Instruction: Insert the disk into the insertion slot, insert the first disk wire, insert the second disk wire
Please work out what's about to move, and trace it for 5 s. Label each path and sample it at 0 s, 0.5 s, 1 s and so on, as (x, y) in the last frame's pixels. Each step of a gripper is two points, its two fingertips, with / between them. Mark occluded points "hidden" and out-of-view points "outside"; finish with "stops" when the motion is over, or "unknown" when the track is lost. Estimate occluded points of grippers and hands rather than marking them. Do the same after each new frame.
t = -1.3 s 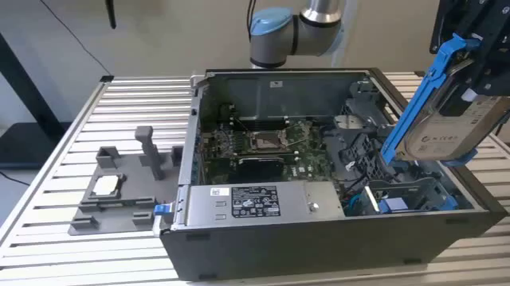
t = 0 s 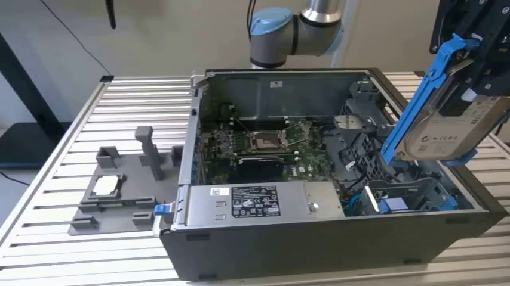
hard disk in blue caddy: (457, 108) (456, 113) (455, 118) (454, 122) (453, 127) (452, 129) (451, 131) (450, 132) (448, 135) (446, 138) (443, 141)
gripper: (437, 101)/(450, 113) (437, 102)/(450, 114) (436, 107)/(449, 120) (433, 114)/(446, 127) (433, 120)/(446, 133) (433, 123)/(446, 135) (433, 123)/(446, 136) (431, 127)/(443, 139) (430, 128)/(442, 141) (427, 128)/(438, 141) (424, 131)/(435, 144)

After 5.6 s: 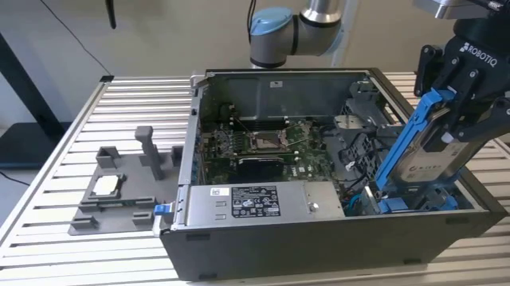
hard disk in blue caddy: (440, 145) (438, 148) (436, 152) (433, 156) (431, 160) (428, 164) (425, 168) (423, 173) (420, 177) (418, 180) (417, 181)
gripper: (422, 136)/(433, 148) (420, 140)/(431, 153) (418, 143)/(429, 156) (417, 146)/(427, 159) (415, 148)/(425, 161) (412, 152)/(422, 165) (409, 156)/(418, 169) (405, 160)/(414, 173) (403, 164)/(411, 177) (400, 168)/(409, 180) (400, 168)/(408, 181)

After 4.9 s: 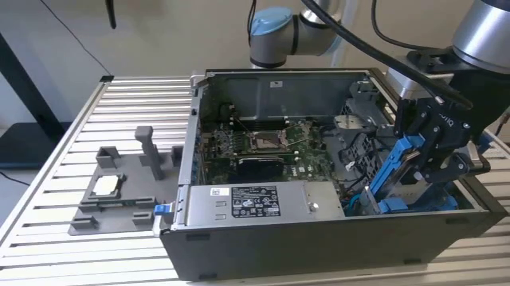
hard disk in blue caddy: (417, 181) (417, 181) (405, 195) (390, 213) stops
gripper: (400, 168)/(408, 181) (400, 168)/(408, 181) (398, 165)/(410, 184) (397, 162)/(412, 186) (397, 160)/(413, 184) (400, 155)/(416, 178) (403, 150)/(419, 173) (406, 145)/(423, 168) (408, 141)/(424, 163) (406, 136)/(423, 157) (406, 134)/(422, 155)

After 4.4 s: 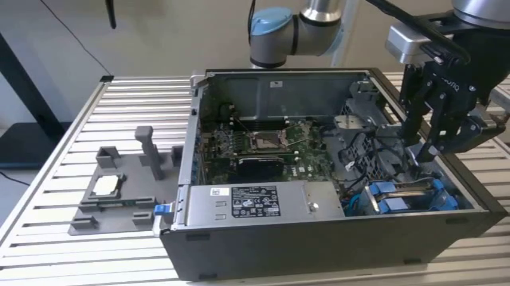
gripper: (407, 137)/(423, 158) (406, 134)/(422, 155) (405, 132)/(421, 153) (407, 132)/(422, 153) (406, 133)/(422, 153) (406, 133)/(421, 153) (409, 137)/(418, 149) stops

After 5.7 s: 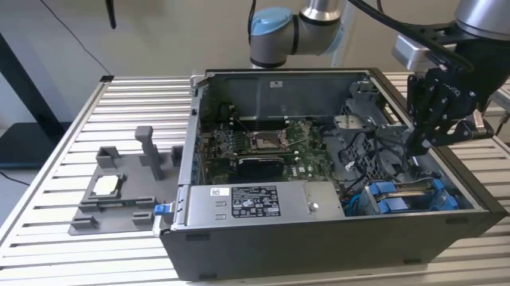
gripper: (413, 148)/(417, 152) (416, 152)/(419, 156) (418, 155)/(421, 160) (418, 158)/(421, 163) (419, 161)/(422, 166) (422, 165)/(426, 169) (423, 167)/(427, 172) (423, 169)/(426, 174) (421, 172)/(425, 177) stops

